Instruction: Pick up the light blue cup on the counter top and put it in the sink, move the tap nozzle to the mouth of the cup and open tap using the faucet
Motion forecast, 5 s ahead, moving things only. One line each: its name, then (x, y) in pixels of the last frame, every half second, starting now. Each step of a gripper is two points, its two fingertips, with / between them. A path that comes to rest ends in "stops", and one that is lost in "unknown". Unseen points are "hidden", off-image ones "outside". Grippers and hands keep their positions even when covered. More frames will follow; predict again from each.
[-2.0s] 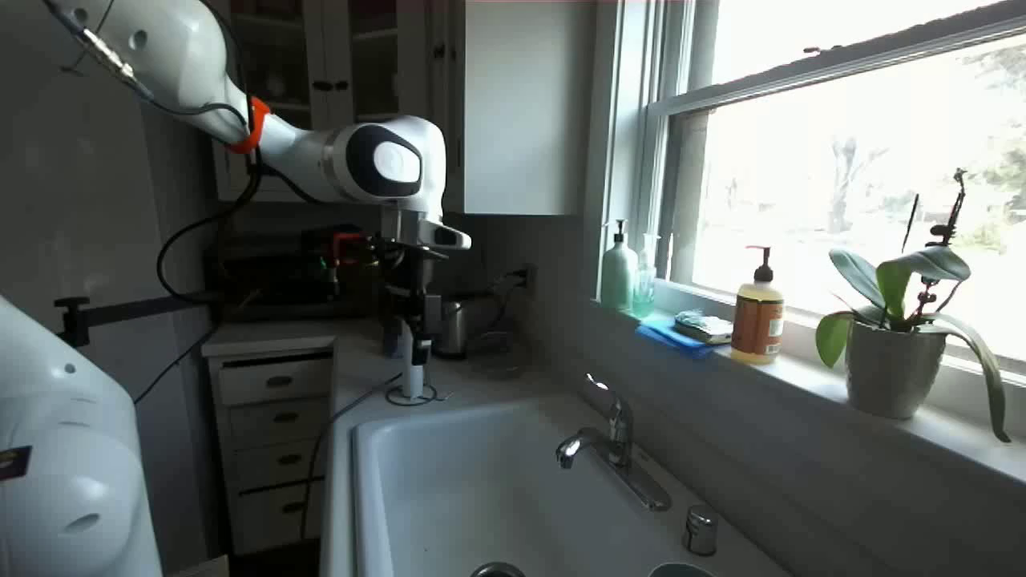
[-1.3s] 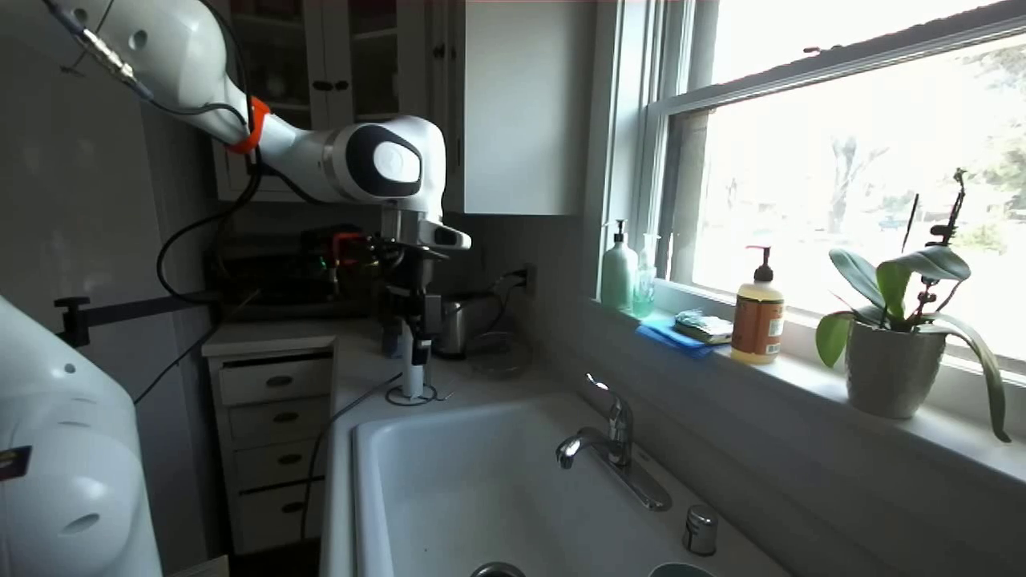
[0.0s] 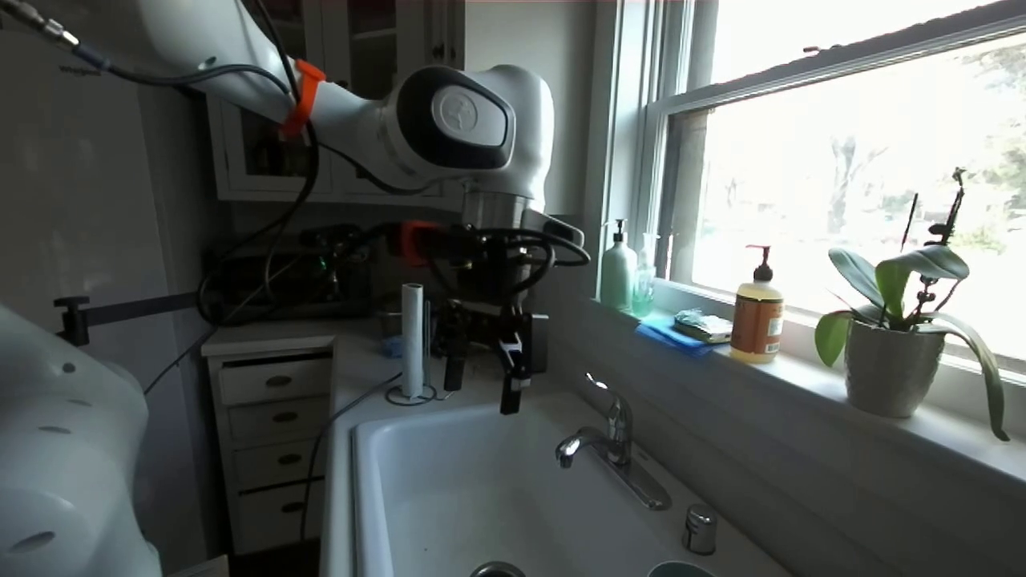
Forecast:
light blue cup: (680, 572) (680, 572) (680, 572) (680, 572) (680, 572) (680, 572) (681, 571) (683, 571) (656, 554) (613, 529) (533, 504)
gripper: (511, 412)/(458, 392) (549, 455)/(492, 424) (652, 516)/(575, 479) (685, 554)/(605, 515) (691, 556)/(611, 519) outside/(618, 550) outside/(626, 571) outside/(638, 573) (635, 552)/(631, 550) (591, 492)/(588, 491) (517, 462)/(514, 460)

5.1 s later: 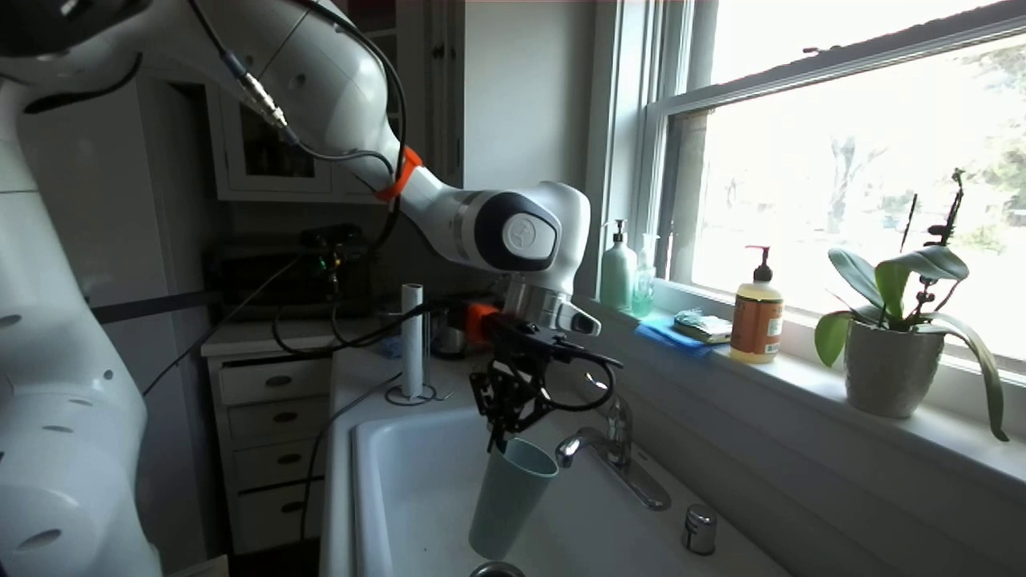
light blue cup: (511, 497) (486, 485) (481, 482) (488, 485) (503, 495) (508, 503) (513, 511) (516, 516) stops
gripper: (499, 454)/(497, 453) (473, 443)/(471, 441) (473, 443)/(471, 441) (477, 447)/(475, 446) (491, 461)/(489, 460) (496, 474)/(495, 473) (495, 480)/(493, 479) (501, 489)/(500, 488) (507, 490)/(499, 487) (510, 491)/(499, 487) (498, 496)/(497, 495)

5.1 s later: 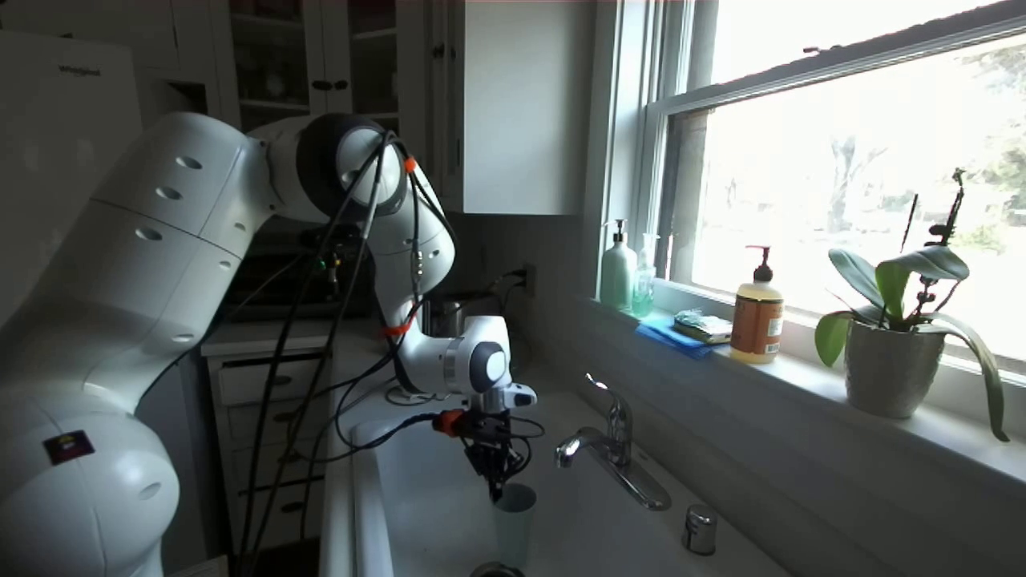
gripper: (497, 495)/(496, 495) (491, 495)/(490, 494) (483, 491)/(482, 490) (484, 494)/(480, 491) (493, 479)/(474, 468) (507, 435)/(478, 423) (552, 403)/(516, 396) (589, 400)/(538, 395) (598, 435)/(542, 425) (582, 468)/(532, 450) (577, 465)/(535, 446)

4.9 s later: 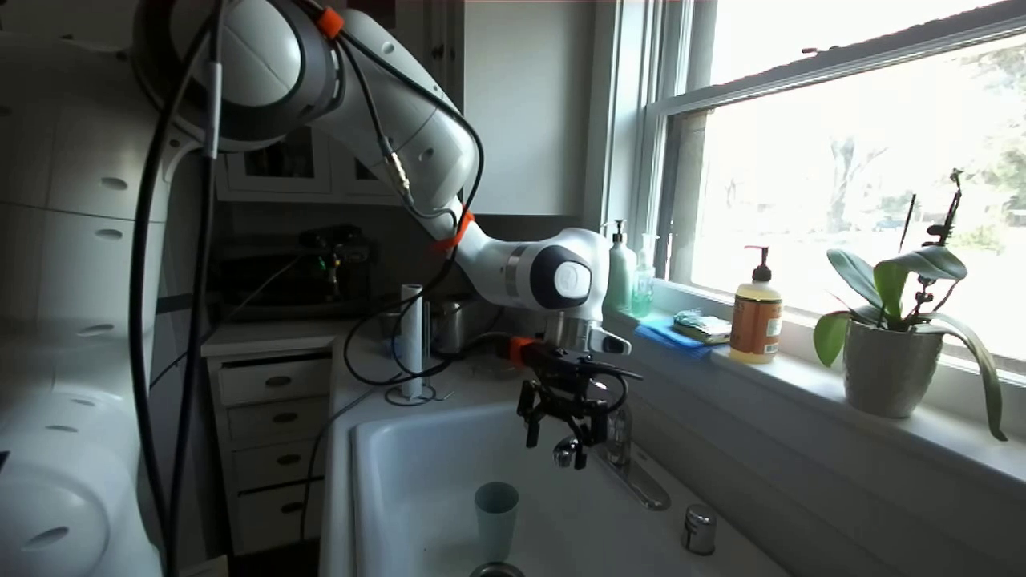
chrome tap nozzle: (580, 444) (567, 436) (558, 429) (553, 423) (550, 416) (549, 413) stops
gripper: (579, 467)/(535, 447) (562, 455)/(524, 437) (549, 449)/(516, 432) (544, 442)/(514, 425) (543, 431)/(514, 414) (542, 426)/(513, 408) (541, 424)/(514, 406) (542, 423)/(514, 405) (543, 422)/(516, 403) (547, 412)/(520, 393) (560, 372)/(533, 357)

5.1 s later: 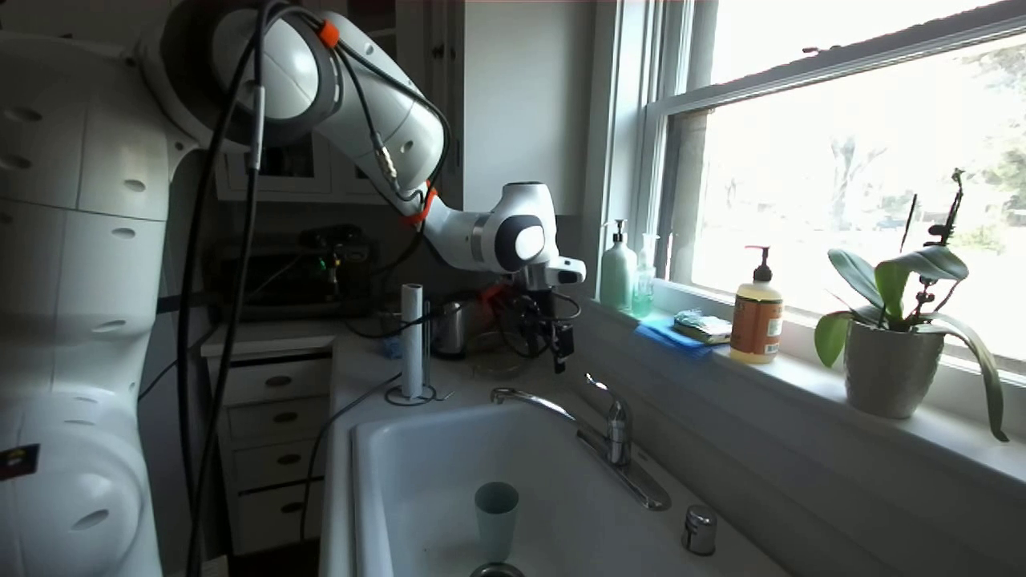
gripper: (560, 370)/(536, 357) (573, 373)/(564, 368) (577, 381)/(576, 381) (583, 383)/(583, 383) (584, 385)/(584, 385) (589, 382)/(589, 382) (592, 380)/(592, 380) (593, 379)/(593, 379) (589, 380)/(589, 380) (559, 373)/(559, 372) (539, 369)/(525, 364)

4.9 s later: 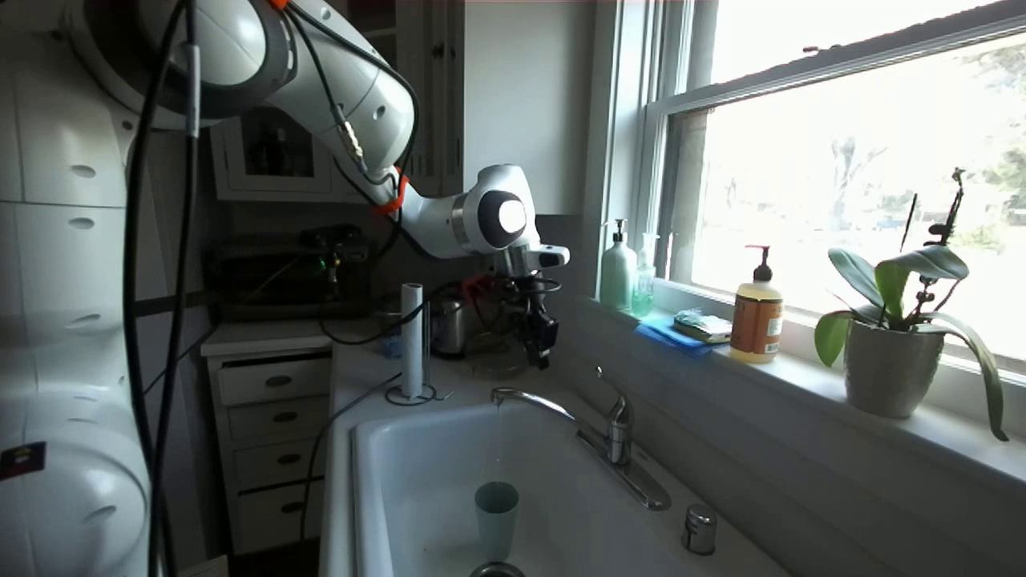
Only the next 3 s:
gripper: (545, 367)/(537, 364) (523, 374)/(492, 365) (521, 378)/(473, 368) (525, 376)/(469, 367) (519, 379)/(459, 365) (526, 382)/(464, 365) (529, 379)/(466, 362)

